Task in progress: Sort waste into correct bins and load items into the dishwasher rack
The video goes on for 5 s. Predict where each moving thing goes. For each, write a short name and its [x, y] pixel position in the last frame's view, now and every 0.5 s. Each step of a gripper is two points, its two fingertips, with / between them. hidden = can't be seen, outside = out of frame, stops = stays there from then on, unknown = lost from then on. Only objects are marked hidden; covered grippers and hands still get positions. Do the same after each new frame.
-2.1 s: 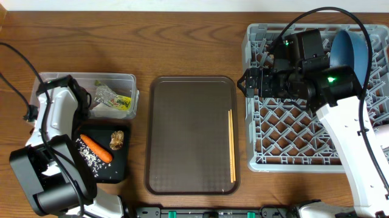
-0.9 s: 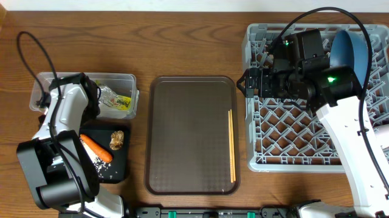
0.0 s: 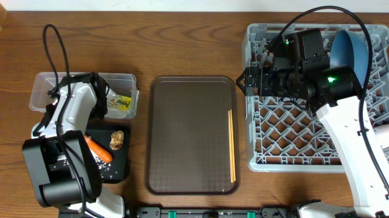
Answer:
light blue bowl: [52, 139] [52, 140] [53, 142] [56, 143] [51, 139] [53, 137] [55, 136] [60, 137] [72, 129] [107, 118] [148, 107]
robot's left gripper: [35, 135]/[35, 136] [35, 142]/[36, 142] [40, 146]/[41, 146] [39, 144]/[40, 144] [35, 135]/[36, 136] [40, 134]/[41, 134] [41, 131]/[42, 131] [45, 136]/[46, 136] [55, 134]/[55, 134] [117, 96]/[118, 96] [162, 92]/[163, 92]
robot's right gripper: [239, 82]/[269, 84] [239, 82]/[269, 83] [239, 81]/[268, 82] [238, 80]/[267, 81] [238, 79]/[267, 80] [238, 78]/[267, 79] [238, 79]/[267, 80] [238, 82]/[268, 82] [238, 82]/[268, 82] [233, 77]/[258, 75] [205, 93]/[226, 83]

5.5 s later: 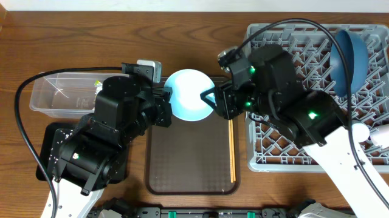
light blue bowl: [189, 95] [192, 86] [197, 78] [201, 72] [202, 70] [213, 69] [260, 71] hidden hidden [307, 76] [306, 77]
robot's left gripper: [170, 89]/[171, 89] [170, 83]/[171, 83] [176, 73]/[177, 73] [179, 71]/[182, 71] [179, 71]/[197, 72] [180, 73]/[206, 76] [177, 74]/[204, 79] [175, 80]/[202, 85] [172, 88]/[199, 95] [167, 95]/[195, 104] [165, 99]/[193, 109]
robot's right gripper: [204, 95]/[214, 90] [206, 80]/[210, 78] [215, 68]/[215, 68] [218, 65]/[218, 65] [217, 62]/[217, 62] [229, 60]/[229, 60] [292, 68]/[292, 68] [341, 79]/[341, 79] [338, 77]/[338, 77] [330, 86]/[330, 86] [324, 76]/[324, 76]

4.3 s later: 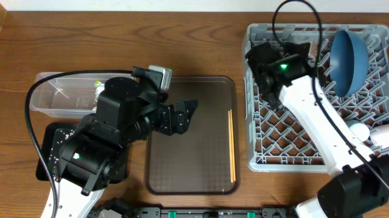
light blue bowl: [309, 71] [305, 82] [306, 71] [307, 60] [306, 62] [304, 67] [303, 70] [297, 75] [289, 82] [287, 84] [286, 85]
robot's left gripper: [169, 94]/[197, 103] [166, 97]/[194, 107] [165, 101]/[192, 111] [164, 104]/[192, 114] stops
robot's right gripper: [323, 79]/[323, 79] [320, 87]/[320, 87] [321, 57]/[321, 57] [318, 48]/[318, 48] [318, 52]/[318, 52] [310, 58]/[310, 58] [310, 59]/[310, 59] [303, 70]/[310, 60] [288, 73]/[297, 59] [276, 74]/[285, 59] [247, 73]/[260, 56]

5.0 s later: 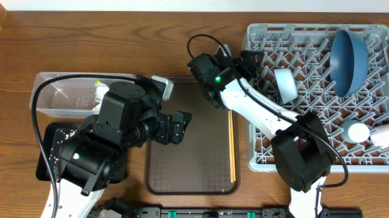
first wooden chopstick: [230, 147] [230, 147] [230, 147] [231, 147] [232, 147] [227, 147] [218, 146] [208, 146] [203, 146] [204, 141] [220, 118]
second wooden chopstick: [233, 145] [233, 145] [233, 145] [233, 145] [234, 145] [231, 145] [223, 145] [219, 145] stops
robot's left gripper: [163, 106]/[191, 116] [129, 109]/[163, 122] [117, 111]/[156, 124] [117, 116]/[156, 129] [117, 120]/[156, 132] stops
robot's right gripper: [248, 72]/[261, 55] [213, 84]/[234, 73] [198, 104]/[214, 99] [210, 137]/[221, 135] [220, 149]/[230, 147] [218, 150]/[227, 148] [219, 145]/[233, 142] [208, 141]/[216, 139] [203, 142]/[209, 142] [206, 142]/[206, 142] [216, 106]/[216, 106]

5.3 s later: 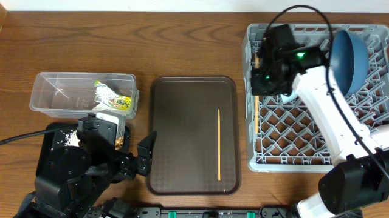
second wooden chopstick: [219, 145] [219, 145] [219, 145] [219, 145] [219, 145] [227, 133] [240, 113] [253, 100] [264, 99] stops
robot's right gripper: [257, 90]/[257, 90] [266, 90]/[266, 90] [234, 98]/[245, 96] [211, 132]/[221, 129] [214, 145]/[223, 142] [214, 144]/[214, 144] [217, 127]/[217, 127] [269, 93]/[269, 93] [256, 95]/[269, 95] [254, 85]/[275, 83] [271, 94]/[271, 94]

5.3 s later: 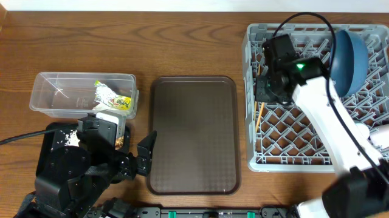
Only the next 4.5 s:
robot's right gripper: [267, 94]/[267, 94] [272, 93]/[272, 93] [267, 84]/[267, 84] [258, 89]/[267, 89] [262, 88]/[271, 88] [266, 91]/[267, 91] [261, 89]/[262, 89] [251, 83]/[258, 83] [256, 85]/[264, 85] [260, 86]/[265, 86]

